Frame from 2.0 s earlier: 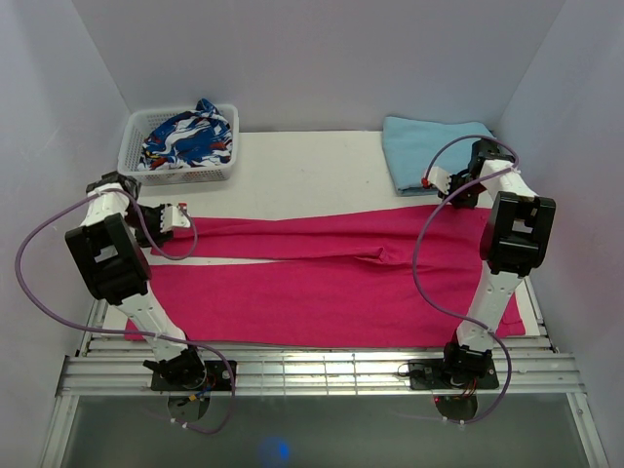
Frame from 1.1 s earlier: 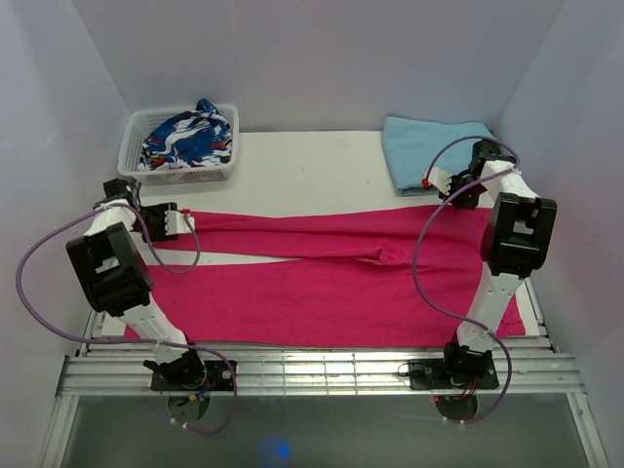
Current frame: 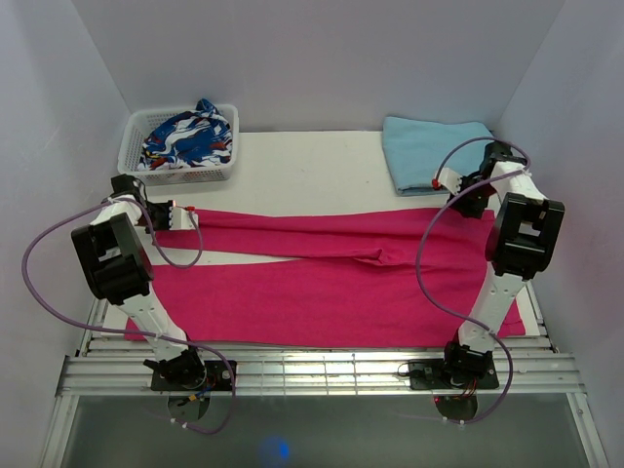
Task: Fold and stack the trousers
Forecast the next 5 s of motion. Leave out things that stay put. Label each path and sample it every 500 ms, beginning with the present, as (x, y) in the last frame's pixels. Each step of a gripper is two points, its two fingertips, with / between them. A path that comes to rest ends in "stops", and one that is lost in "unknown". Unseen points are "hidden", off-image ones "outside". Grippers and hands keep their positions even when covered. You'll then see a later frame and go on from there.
pink trousers: (333, 280) (333, 280) (333, 280) (332, 265) (332, 239) (337, 228) (340, 229) (336, 250) (334, 255) (332, 261) (331, 267)
robot's left gripper: (170, 220)/(170, 220) (170, 222)/(170, 222) (169, 221)/(169, 221) (166, 180)/(166, 180) (160, 145)/(160, 145) (170, 91)/(170, 91) (165, 96)/(165, 96) (171, 199)/(171, 199) (160, 231)/(160, 231) (150, 263)/(150, 263) (175, 327)/(175, 327)
robot's right gripper: (464, 217)/(468, 202) (479, 214)/(482, 199) (473, 217)/(473, 217) (478, 198)/(478, 198) (499, 167)/(499, 167) (508, 175)/(508, 175) (510, 175)/(510, 175) (513, 196)/(513, 196) (511, 197)/(511, 197) (509, 215)/(509, 215) (506, 249)/(506, 249)

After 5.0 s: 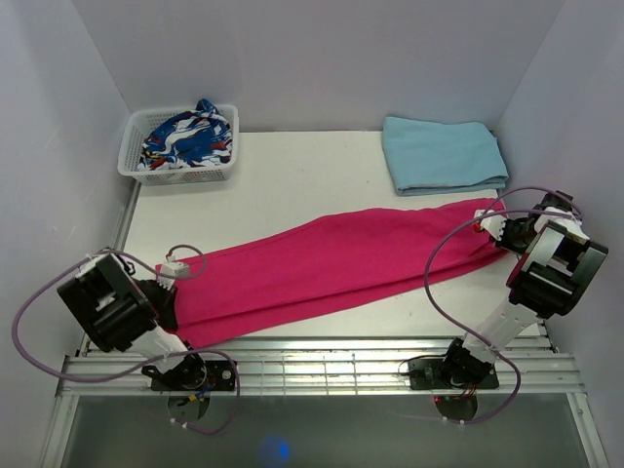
pink trousers: (331, 267) (322, 242) (317, 233) (316, 235) (316, 238) (316, 238) (316, 238) (317, 247) (318, 250) stops
robot's left gripper: (176, 327)/(176, 327) (163, 266)/(163, 266) (148, 212)/(148, 212) (147, 263)/(147, 263) (131, 257)/(143, 266) (144, 221)/(161, 241) (164, 259)/(180, 266) (190, 215)/(204, 233) (315, 180)/(325, 192) (340, 199)/(348, 204) (345, 215)/(345, 215)
robot's right gripper: (506, 249)/(506, 249) (496, 259)/(496, 259) (488, 252)/(488, 252) (484, 261)/(484, 261) (486, 275)/(496, 252) (490, 234)/(499, 221) (467, 270)/(475, 264) (462, 226)/(475, 214) (412, 214)/(419, 204) (405, 227)/(407, 224) (407, 229)/(407, 229)

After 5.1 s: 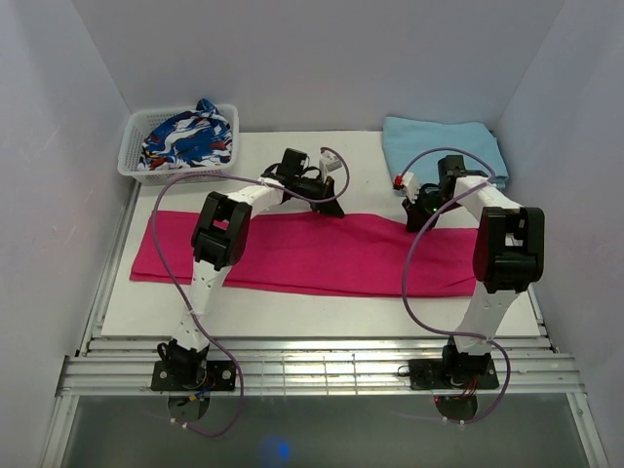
robot's left gripper: (345, 216)/(345, 216) (343, 243)/(343, 243) (339, 253)/(339, 253) (339, 253)/(339, 253) (339, 254)/(339, 254) (339, 254)/(339, 254) (339, 254)/(339, 254) (333, 239)/(334, 249) (333, 283)/(333, 285) (333, 290)/(333, 290) (335, 295)/(335, 297)
robot's right gripper: (407, 229)/(407, 229) (406, 210)/(412, 202) (370, 215)/(372, 214) (361, 240)/(363, 236) (359, 244)/(366, 235) (357, 235)/(363, 226) (358, 237)/(362, 232) (361, 231)/(361, 231) (360, 220)/(360, 220) (366, 209)/(366, 209) (366, 201)/(379, 188)

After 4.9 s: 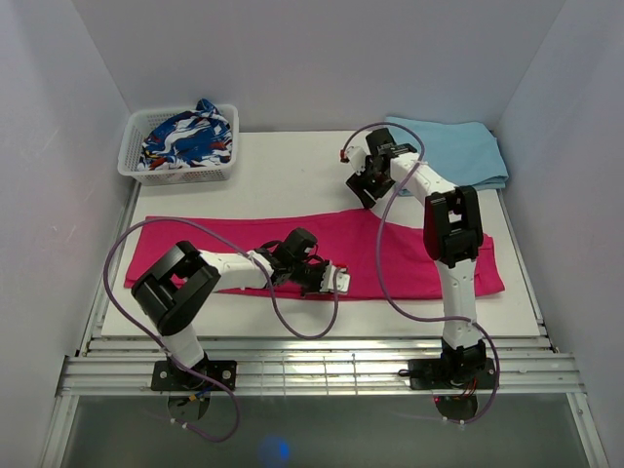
pink trousers: (313, 256) (316, 264) (317, 262) (317, 254) (316, 254) (315, 253) (317, 253) (317, 253) (313, 252) (310, 249) (334, 251)
robot's left gripper: (334, 294)/(334, 294) (330, 259)/(334, 272) (239, 243)/(248, 240) (221, 217)/(231, 214) (162, 235)/(179, 226) (121, 245)/(143, 237) (134, 246)/(153, 241) (154, 249)/(157, 248) (135, 229)/(135, 229) (213, 208)/(213, 208) (291, 234)/(291, 234)
robot's right gripper: (366, 207)/(378, 194) (356, 200)/(364, 192) (364, 235)/(372, 233) (383, 216)/(396, 214) (456, 262)/(471, 263) (460, 266)/(475, 268) (465, 255)/(482, 256) (474, 232)/(492, 232) (481, 239)/(503, 240) (473, 257)/(495, 260) (471, 258)/(493, 262)

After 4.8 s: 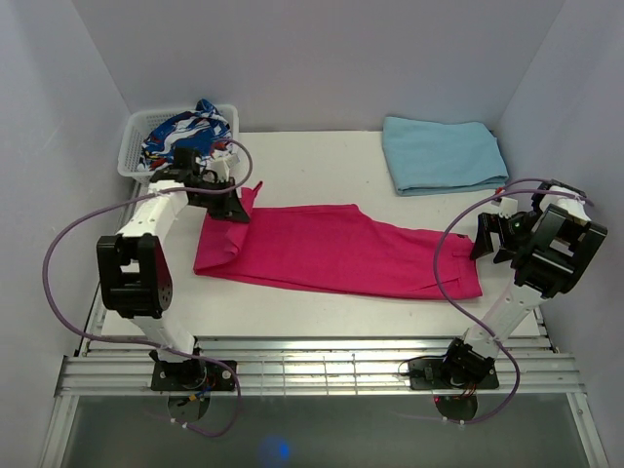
pink trousers: (331, 251) (340, 251) (347, 252) stops
robot's left gripper: (250, 220)/(250, 220) (302, 236)/(302, 236) (320, 241)/(320, 241) (323, 245)/(342, 243) (251, 209)/(267, 208) (319, 240)/(338, 249) (329, 253)/(333, 255) (330, 254)/(332, 255) (327, 258)/(343, 267) (244, 186)/(269, 185) (211, 244)/(220, 237)
robot's right gripper: (471, 258)/(493, 262) (471, 259)/(493, 262) (471, 259)/(493, 263) (470, 259)/(493, 263) (472, 258)/(492, 260) (463, 260)/(485, 265) (462, 260)/(485, 265) (462, 260)/(484, 265) (461, 260)/(484, 265) (470, 252)/(493, 254) (462, 268)/(484, 272)

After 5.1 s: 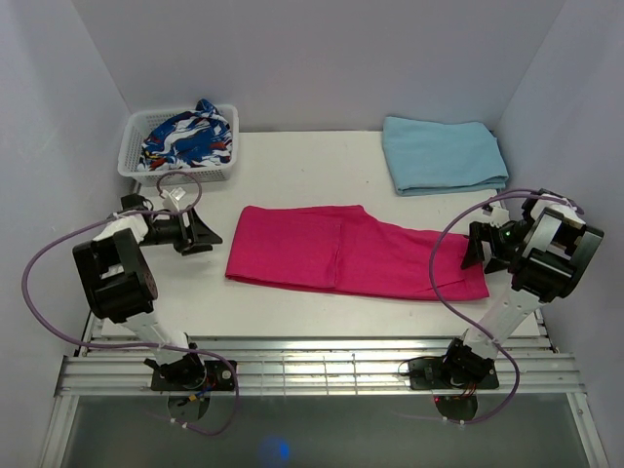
robot's left gripper: (212, 246)/(221, 239) (233, 255)/(239, 249) (229, 249)/(238, 241) (232, 248)/(240, 241) (232, 248)/(241, 242) (232, 248)/(241, 242) (231, 248)/(241, 242) (231, 248)/(242, 241) (231, 248)/(241, 241) (242, 250)/(248, 246) (238, 247)/(238, 247)
robot's right gripper: (462, 268)/(484, 272) (461, 267)/(484, 272) (464, 214)/(488, 214) (348, 231)/(361, 230) (336, 237)/(347, 239) (331, 238)/(341, 240) (334, 239)/(334, 239) (338, 238)/(338, 238) (344, 236)/(344, 236) (346, 243)/(346, 243) (341, 236)/(359, 237)

